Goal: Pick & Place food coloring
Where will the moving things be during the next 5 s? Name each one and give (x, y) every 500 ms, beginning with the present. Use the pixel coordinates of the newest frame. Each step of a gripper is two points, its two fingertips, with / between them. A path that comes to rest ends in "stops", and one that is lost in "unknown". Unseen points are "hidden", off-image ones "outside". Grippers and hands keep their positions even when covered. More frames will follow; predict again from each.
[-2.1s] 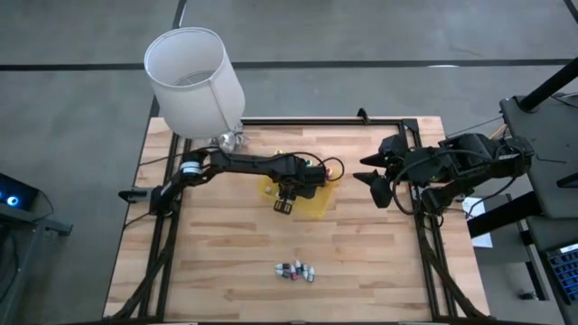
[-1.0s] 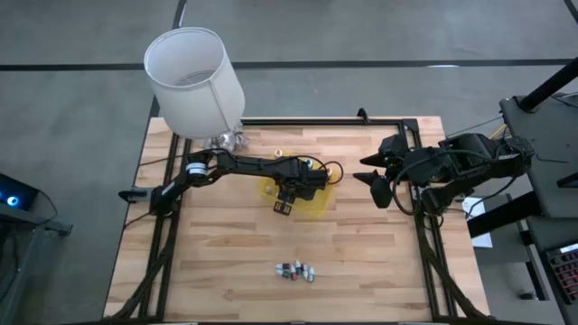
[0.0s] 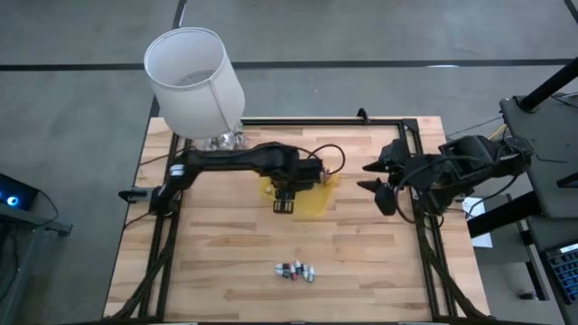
robot's left gripper: (290, 184)/(289, 191) (287, 195)/(289, 203) (277, 202)/(279, 209) (274, 203)/(275, 210) stops
robot's right gripper: (358, 184)/(363, 171) (346, 222)/(347, 207) (342, 251)/(340, 237) (332, 266)/(327, 252) (330, 278)/(322, 267) (322, 267)/(314, 258) (321, 273)/(312, 266) (315, 277)/(306, 269) (317, 280)/(310, 275) stops

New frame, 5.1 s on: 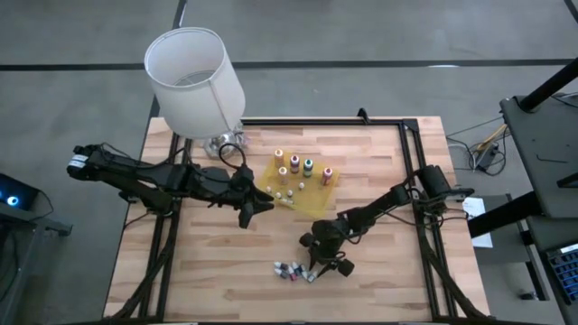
teal food coloring bottle: (312, 276) (312, 276) (312, 276) (322, 252) (334, 224) (333, 209) hidden hidden hidden hidden hidden
robot's left gripper: (274, 200)/(275, 206) (274, 200)/(275, 206) (274, 200)/(275, 206) (275, 198)/(276, 203) (275, 197)/(276, 202) (267, 187)/(267, 194) (245, 177)/(247, 184) (235, 177)/(235, 177) (227, 173)/(227, 173) stops
robot's right gripper: (317, 277)/(311, 272) (317, 278)/(313, 274) (316, 277)/(314, 276) (324, 253)/(323, 251) (339, 224)/(339, 222) (338, 210)/(338, 208) (328, 205)/(328, 203) (321, 195)/(322, 193) (319, 199)/(321, 197) (324, 201)/(325, 199) (319, 200)/(320, 199)

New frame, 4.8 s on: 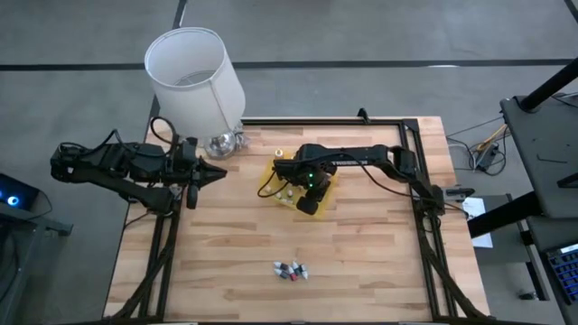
robot's right gripper: (320, 201)/(321, 199) (314, 200)/(315, 198) (315, 203)/(316, 201) (317, 205)/(318, 203) (319, 208)/(320, 205) (316, 208)/(319, 202) (307, 205)/(312, 198) (301, 221)/(304, 211) (300, 264)/(302, 252) (306, 279)/(310, 269) (317, 288)/(326, 279)

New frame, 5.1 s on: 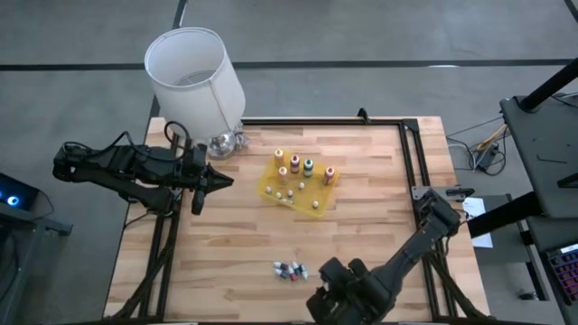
robot's right gripper: (318, 288)/(328, 280) (342, 261)/(353, 254) (353, 249)/(362, 243) (334, 266)/(340, 257) (316, 290)/(319, 278) (316, 287)/(318, 275) (314, 283)/(314, 267) (314, 279)/(310, 261) (313, 278)/(306, 260) stops

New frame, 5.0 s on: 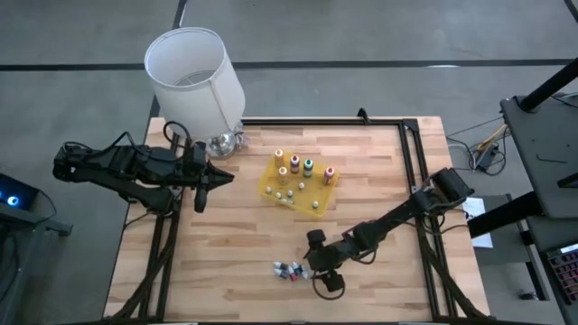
blue food coloring bottle: (303, 272) (303, 272) hidden hidden hidden hidden hidden (279, 214) (280, 207) (279, 201) (276, 202)
robot's left gripper: (235, 178)/(235, 178) (235, 178)/(235, 178) (235, 178)/(235, 178) (235, 178)/(235, 178) (235, 178)/(235, 178) (235, 178)/(235, 178) (244, 182)/(244, 182) (253, 178)/(251, 188) (268, 181)/(264, 196) (266, 200)/(262, 215) (274, 197)/(273, 212)
robot's right gripper: (310, 277)/(304, 259) (312, 277)/(305, 260) (305, 280)/(298, 264) (304, 279)/(299, 265) (303, 279)/(298, 265) (292, 276)/(288, 260) (279, 247)/(279, 230) (276, 222)/(277, 205) (276, 216)/(279, 201) (275, 210)/(278, 196) (271, 212)/(273, 197)

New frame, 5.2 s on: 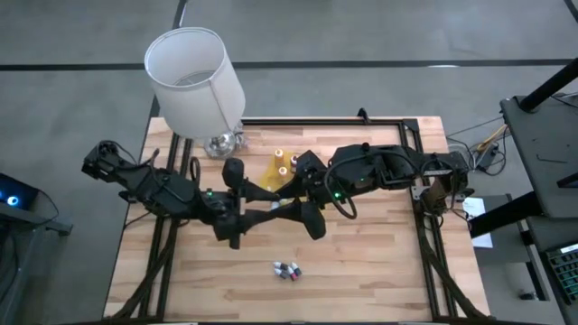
blue food coloring bottle: (275, 202) (275, 202) (275, 202) (275, 202) (274, 201) (270, 195) (262, 184) (259, 187) (270, 208) (279, 217) (278, 212)
robot's left gripper: (280, 199)/(279, 213) (285, 191)/(285, 205) (283, 194)/(283, 204) (282, 197)/(283, 204) (282, 195)/(282, 200) (276, 187)/(276, 192) (271, 180)/(271, 186) (270, 186)/(269, 191) (277, 211)/(276, 215) (284, 220)/(283, 223) (283, 218)/(281, 221)
robot's right gripper: (271, 211)/(272, 197) (270, 211)/(272, 197) (271, 212)/(272, 197) (270, 209)/(272, 195) (270, 209)/(272, 192) (286, 202)/(287, 182) (302, 198)/(301, 178) (315, 196)/(313, 176) (320, 199)/(316, 178) (311, 207)/(305, 186) (303, 222)/(294, 201)

